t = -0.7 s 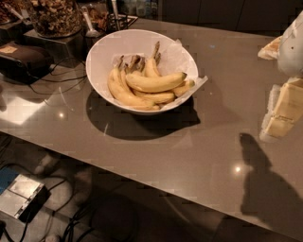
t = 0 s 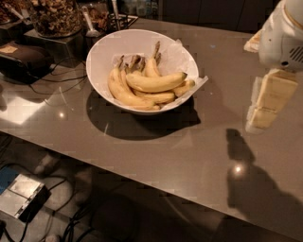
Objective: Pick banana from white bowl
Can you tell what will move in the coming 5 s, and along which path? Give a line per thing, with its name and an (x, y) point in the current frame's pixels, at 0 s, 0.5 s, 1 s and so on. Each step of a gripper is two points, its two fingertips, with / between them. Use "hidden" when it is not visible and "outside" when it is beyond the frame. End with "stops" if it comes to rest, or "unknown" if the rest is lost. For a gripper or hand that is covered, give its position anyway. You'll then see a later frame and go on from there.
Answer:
robot gripper: (252, 130)/(246, 48) (236, 125)/(233, 46) (219, 120)/(219, 44) (198, 114)/(203, 41) (187, 109)/(194, 38) (172, 106)/(180, 38) (158, 103)/(167, 38) (149, 99)/(158, 40) (147, 94)/(155, 44) (144, 94)/(152, 52) (144, 92)/(151, 58)

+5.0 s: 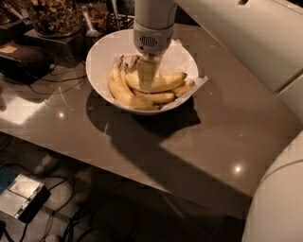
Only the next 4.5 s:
yellow banana: (152, 81) (152, 81) (152, 81) (152, 82) (152, 82) (157, 79) (162, 74) (168, 71) (176, 71) (184, 74)
robot gripper: (144, 92)/(151, 58) (144, 93)/(150, 61) (144, 93)/(149, 67) (145, 93)/(148, 74) (146, 92)/(149, 76) (153, 89)/(157, 73) (159, 84)/(163, 69) (164, 80)/(169, 66) (172, 81)/(178, 66) (180, 84)/(186, 69)

